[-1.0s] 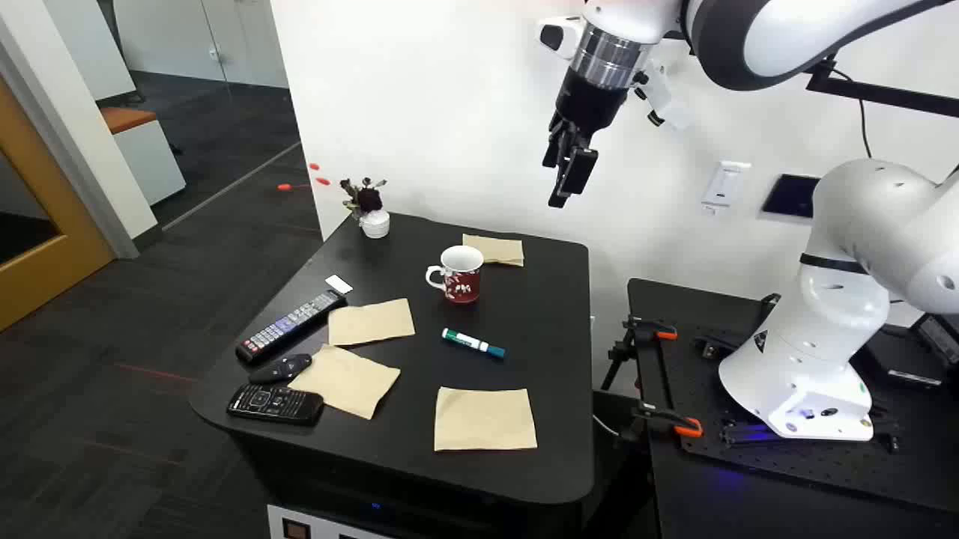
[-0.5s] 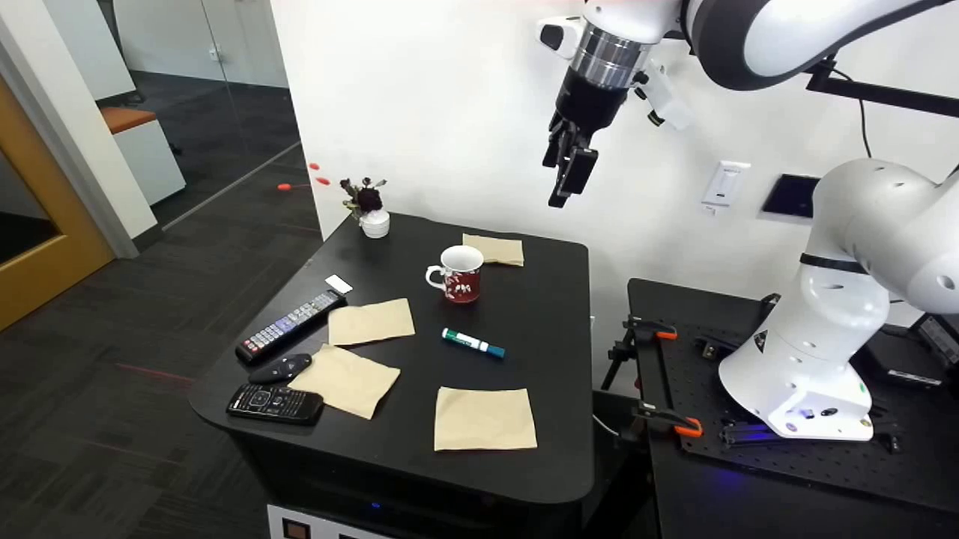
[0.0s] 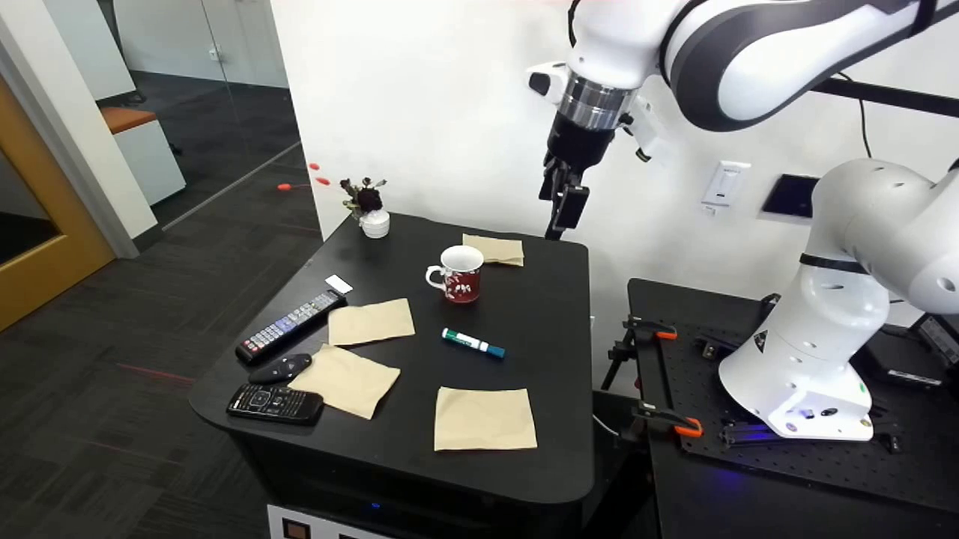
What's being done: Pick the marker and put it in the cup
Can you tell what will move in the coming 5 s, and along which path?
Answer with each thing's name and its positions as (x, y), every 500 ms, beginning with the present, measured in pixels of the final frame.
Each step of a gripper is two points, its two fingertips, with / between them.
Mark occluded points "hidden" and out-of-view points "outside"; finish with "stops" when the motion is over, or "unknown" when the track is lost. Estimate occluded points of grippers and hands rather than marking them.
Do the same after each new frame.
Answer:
green and white marker: (474, 343) (474, 343) (474, 343) (474, 343) (474, 343) (474, 343) (474, 343) (474, 343) (473, 343) (466, 333) (444, 293)
gripper: (544, 197)/(551, 234) (517, 250)/(512, 286) (493, 285)/(482, 319) (475, 301)/(459, 332) (472, 315)/(454, 345) (466, 313)/(446, 341) (467, 314)/(448, 342) (470, 318)/(452, 346) (466, 331)/(458, 343) (458, 331)/(454, 338) (433, 283)/(429, 289)

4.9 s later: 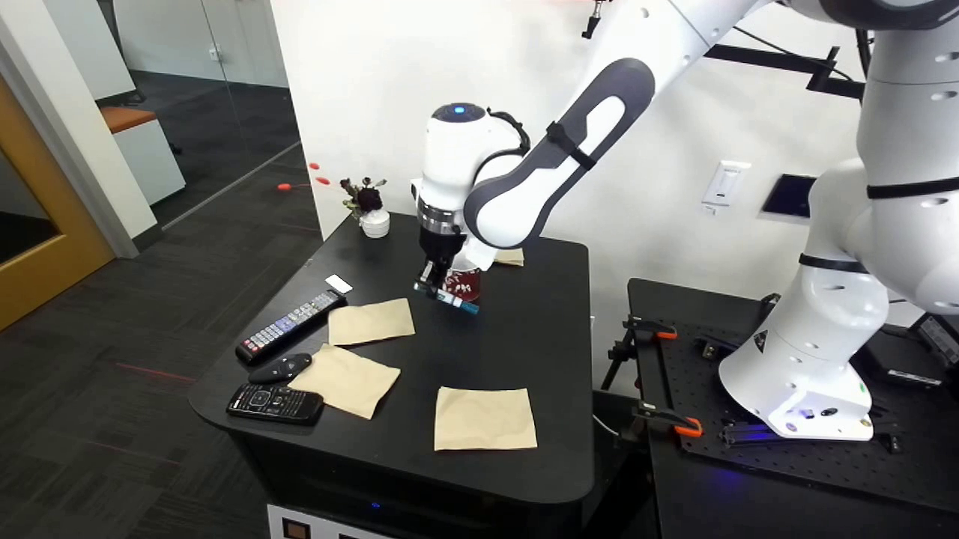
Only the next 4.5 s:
green and white marker: (447, 298) (429, 266) (430, 256) (429, 234) hidden hidden hidden hidden hidden (466, 265)
gripper: (436, 291)/(432, 297) (418, 257)/(414, 263) (420, 246)/(415, 253) (421, 216)/(414, 222) (426, 215)/(418, 220) (438, 205)/(430, 209) (447, 205)/(439, 208) (451, 214)/(443, 217) (453, 222)/(444, 226) (458, 225)/(440, 232)

